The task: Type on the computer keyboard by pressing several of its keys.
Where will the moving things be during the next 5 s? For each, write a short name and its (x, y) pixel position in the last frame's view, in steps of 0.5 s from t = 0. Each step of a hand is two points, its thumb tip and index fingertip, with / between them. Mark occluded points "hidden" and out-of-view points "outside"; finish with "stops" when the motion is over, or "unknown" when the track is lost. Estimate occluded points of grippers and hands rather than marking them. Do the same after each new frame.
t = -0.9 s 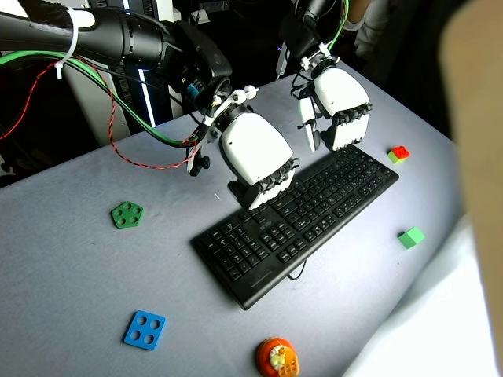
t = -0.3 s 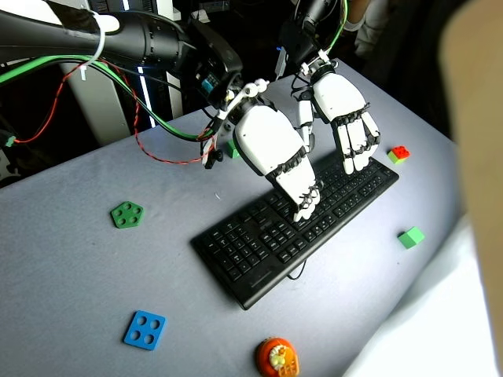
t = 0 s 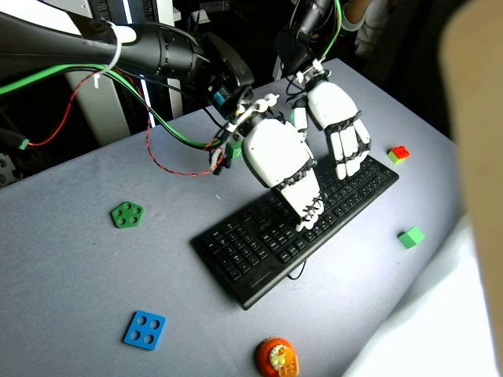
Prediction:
left robot hand: (297, 176)/(321, 209) (302, 177)/(321, 206) (303, 177)/(319, 206) (303, 175)/(317, 202) (303, 174)/(318, 201) (303, 174)/(316, 197) (303, 174)/(316, 196) (302, 168)/(317, 190) (301, 159)/(318, 182) (300, 151)/(320, 174) (300, 151)/(319, 173)
right robot hand: (303, 151)/(341, 177) (301, 156)/(339, 183) (302, 157)/(338, 184) (303, 156)/(335, 182) (303, 156)/(335, 182) (303, 156)/(337, 182) (306, 156)/(340, 183) (309, 155)/(345, 183) (312, 153)/(350, 182) (314, 152)/(354, 181) (314, 153)/(354, 182)

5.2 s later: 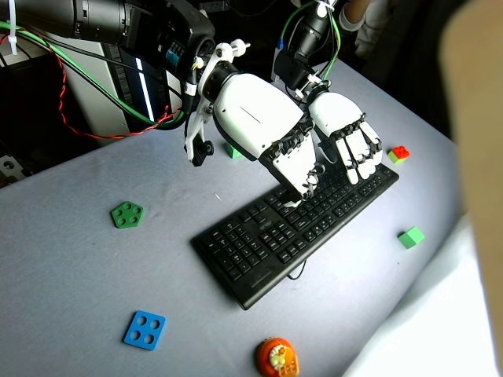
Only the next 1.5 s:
right robot hand: (314, 154)/(354, 183) (314, 154)/(356, 182) (309, 148)/(359, 180) (311, 138)/(351, 167)

